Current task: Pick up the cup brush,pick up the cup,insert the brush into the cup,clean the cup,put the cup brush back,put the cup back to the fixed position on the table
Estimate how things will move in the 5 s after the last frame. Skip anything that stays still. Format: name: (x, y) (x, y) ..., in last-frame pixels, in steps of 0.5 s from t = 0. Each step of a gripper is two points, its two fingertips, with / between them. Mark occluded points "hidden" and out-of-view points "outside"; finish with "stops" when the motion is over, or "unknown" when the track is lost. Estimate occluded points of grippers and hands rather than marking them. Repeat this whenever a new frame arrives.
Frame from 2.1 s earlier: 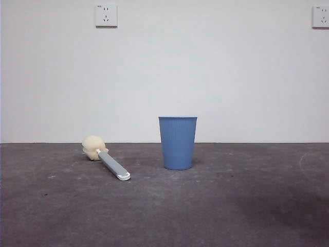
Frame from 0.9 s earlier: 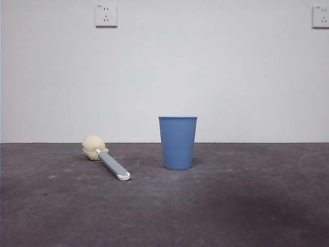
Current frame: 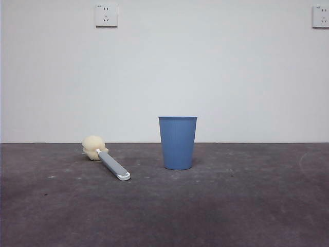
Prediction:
cup brush with grey handle and cream sponge: (104, 156) (104, 156) (104, 156) (104, 156) (104, 156) (103, 156) (110, 153) (97, 48) (96, 3) stops
left gripper: outside outside (42, 98)/(86, 68) (94, 149)/(139, 144) (87, 170)/(133, 165) (91, 172)/(120, 169) (95, 165)/(108, 166) (60, 54)/(70, 56) outside outside outside
right gripper: outside outside outside outside outside outside outside (222, 5)/(258, 47) (167, 101)/(208, 111) (169, 139)/(205, 145) (159, 142)/(193, 146)

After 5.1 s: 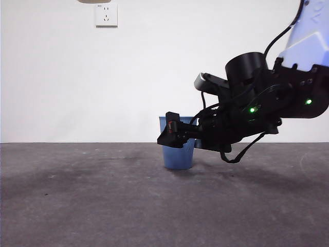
cup brush with grey handle and cream sponge: (94, 1) (94, 1) (93, 10) (88, 57) (111, 86) (128, 99) (132, 106) (131, 107) (123, 101) (139, 94) (133, 96)
blue ribbed cup: (178, 142) (179, 141) (183, 138) (216, 116) (250, 116) (236, 111) (230, 110) (235, 110) (251, 110) (219, 103) (235, 104)
left gripper: outside outside outside (10, 49)/(15, 46) (27, 74)/(33, 71) (54, 92)/(59, 88) (63, 102)/(68, 98) (60, 103)/(66, 99) (46, 92)/(51, 89) (76, 87)/(81, 84) (64, 89)/(69, 85)
right gripper: (158, 142)/(191, 146) (160, 139)/(188, 143) (166, 137)/(192, 139) (201, 125)/(226, 116) (246, 142)/(252, 128) (238, 140)/(233, 124) (236, 141)/(225, 123) (243, 141)/(228, 123) (254, 139)/(243, 122) (224, 136)/(213, 117) (237, 135)/(230, 117)

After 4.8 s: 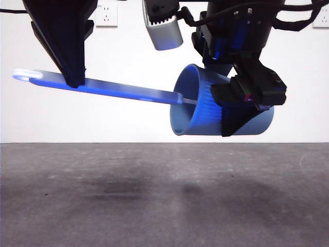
cup brush with grey handle and cream sponge: (138, 94) (124, 98) (112, 94) (121, 87) (112, 131) (119, 163) stops
blue ribbed cup: (220, 103) (262, 104) (290, 61) (294, 14) (275, 8) (273, 11) (248, 19) (238, 102) (226, 142) (225, 142) (231, 145)
left gripper: (75, 87)/(80, 84) (45, 91)/(51, 87) (48, 89)/(54, 86) (90, 94)/(97, 94) (91, 147)/(103, 148) (99, 179)/(111, 180) (87, 182)/(126, 172) (84, 84)/(120, 62) (70, 65)/(106, 42) (67, 65)/(103, 44) (64, 68)/(101, 47)
right gripper: (225, 136)/(214, 117) (259, 132)/(257, 115) (282, 84)/(291, 74) (274, 26)/(304, 17) outside (245, 5)/(293, 0) (223, 16)/(269, 17) (217, 102)/(253, 106) (207, 143)/(241, 145) (206, 144)/(240, 146) (215, 147)/(255, 150)

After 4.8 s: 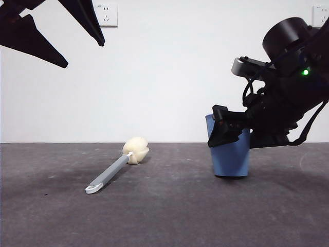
left gripper: (66, 66)/(102, 45) (60, 71)/(97, 50) (55, 77)/(82, 56) (52, 76)/(63, 66) (60, 70)/(65, 66) (63, 27)/(68, 26) outside outside outside outside outside
right gripper: (209, 146)/(247, 147) (225, 150)/(270, 154) (284, 110)/(310, 118) outside outside outside outside outside outside outside outside

